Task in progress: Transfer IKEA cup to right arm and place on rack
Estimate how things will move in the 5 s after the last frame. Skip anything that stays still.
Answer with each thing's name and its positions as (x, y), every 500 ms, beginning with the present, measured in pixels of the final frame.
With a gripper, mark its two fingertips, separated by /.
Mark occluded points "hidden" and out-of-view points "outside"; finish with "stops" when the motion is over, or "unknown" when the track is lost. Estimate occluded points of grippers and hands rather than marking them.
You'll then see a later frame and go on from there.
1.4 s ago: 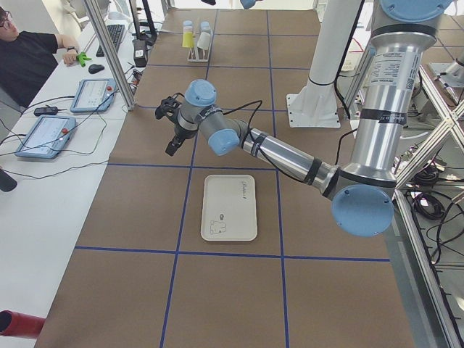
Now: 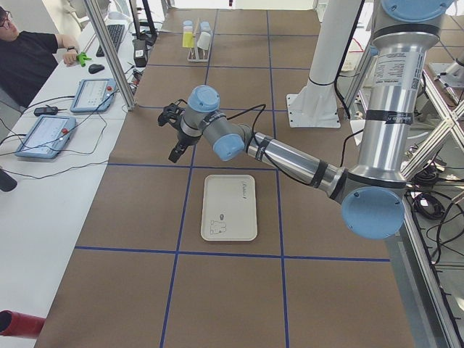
robot's left gripper: (175, 167)/(187, 150) (173, 204)/(183, 185) (187, 250)/(198, 226) (211, 260)/(218, 234) stops

